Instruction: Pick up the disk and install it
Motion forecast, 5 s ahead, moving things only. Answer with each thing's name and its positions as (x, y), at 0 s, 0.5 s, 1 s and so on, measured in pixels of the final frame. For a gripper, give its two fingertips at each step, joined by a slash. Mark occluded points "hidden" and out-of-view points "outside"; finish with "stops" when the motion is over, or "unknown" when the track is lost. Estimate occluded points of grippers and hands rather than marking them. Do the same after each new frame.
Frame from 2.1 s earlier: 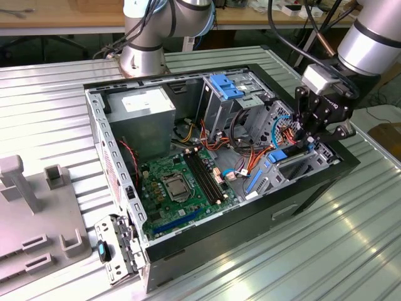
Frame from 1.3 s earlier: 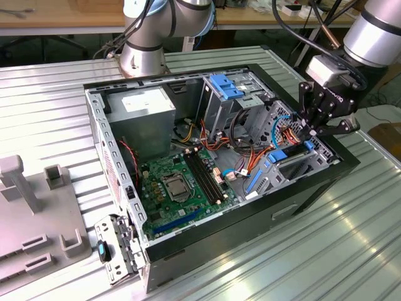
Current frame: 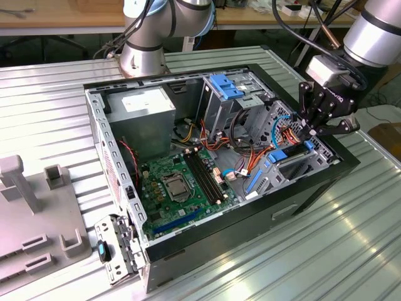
gripper: (306, 136)/(306, 136) (309, 133)/(309, 133) (314, 125)/(314, 126) (316, 122)/(316, 122) (313, 120)/(313, 120) (307, 115)/(307, 116) (302, 111)/(302, 111) (301, 110)/(301, 110) (296, 105)/(300, 110) (296, 107)/(303, 114) (294, 109)/(301, 116)

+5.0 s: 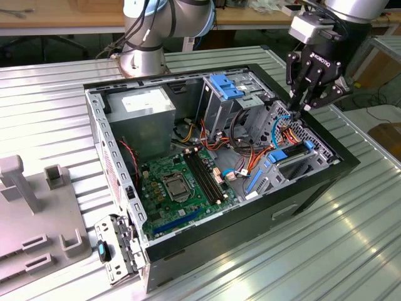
gripper: (294, 109)/(301, 116) (293, 111)/(301, 117) (295, 112)/(300, 117) (297, 115)/(297, 115) (297, 115)/(300, 117) (298, 118)/(301, 120) (299, 121)/(302, 123) (299, 123)/(302, 125) (299, 124)/(302, 126) stops

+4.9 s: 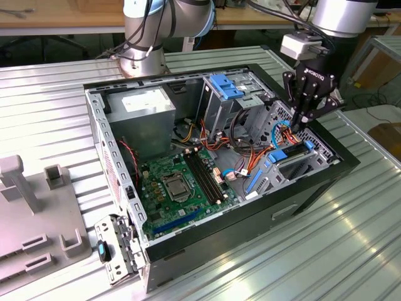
gripper: (298, 126)/(301, 128) (298, 127)/(300, 129) (297, 130)/(300, 132) (295, 128)/(297, 130) (295, 131)/(297, 133) (298, 135)/(300, 137) (298, 137)/(301, 139) stops

